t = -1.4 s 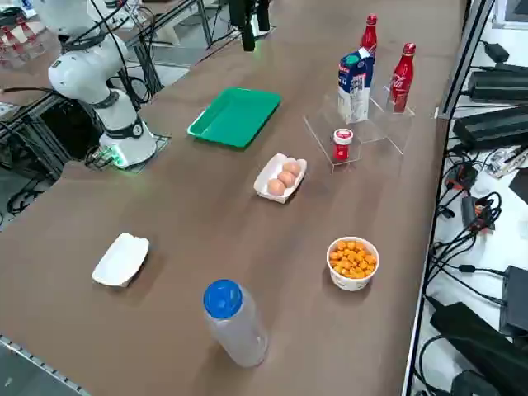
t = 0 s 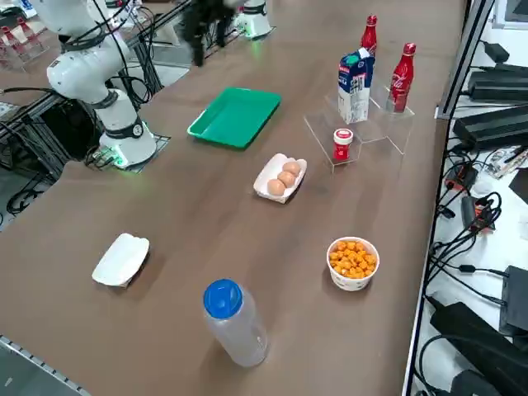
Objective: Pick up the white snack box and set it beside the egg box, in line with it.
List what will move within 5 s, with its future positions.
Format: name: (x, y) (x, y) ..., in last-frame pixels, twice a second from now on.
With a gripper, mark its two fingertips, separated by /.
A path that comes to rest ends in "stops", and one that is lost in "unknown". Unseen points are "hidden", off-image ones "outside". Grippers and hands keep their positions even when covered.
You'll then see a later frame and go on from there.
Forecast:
white snack box: (120, 260) (120, 260) (120, 260) (120, 260) (120, 260) (120, 260) (120, 260) (120, 260) (124, 254) (133, 242) (141, 230)
gripper: (195, 66)/(219, 48) (135, 118)/(167, 102) (101, 189)/(132, 166) (101, 228)/(128, 205) (111, 244)/(135, 221) (117, 247)/(141, 224) (123, 252)/(145, 231) (131, 249)/(144, 237) (136, 246)/(140, 242) (133, 240)/(134, 239) (139, 213)/(139, 212)

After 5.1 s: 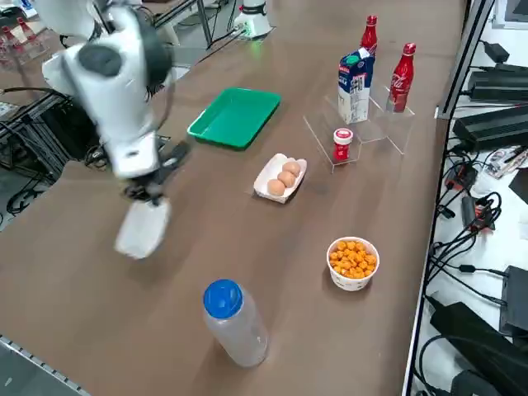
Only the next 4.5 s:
white snack box: (143, 227) (211, 225) (244, 227) (243, 234) stops
gripper: (157, 203)/(158, 202) (241, 188)/(241, 187) (257, 213)/(258, 213) (255, 214)/(255, 214) (253, 218)/(254, 216) (253, 208)/(266, 192) (263, 142)/(281, 119) (263, 64)/(278, 44) (256, 64)/(271, 45) (236, 68)/(251, 48)

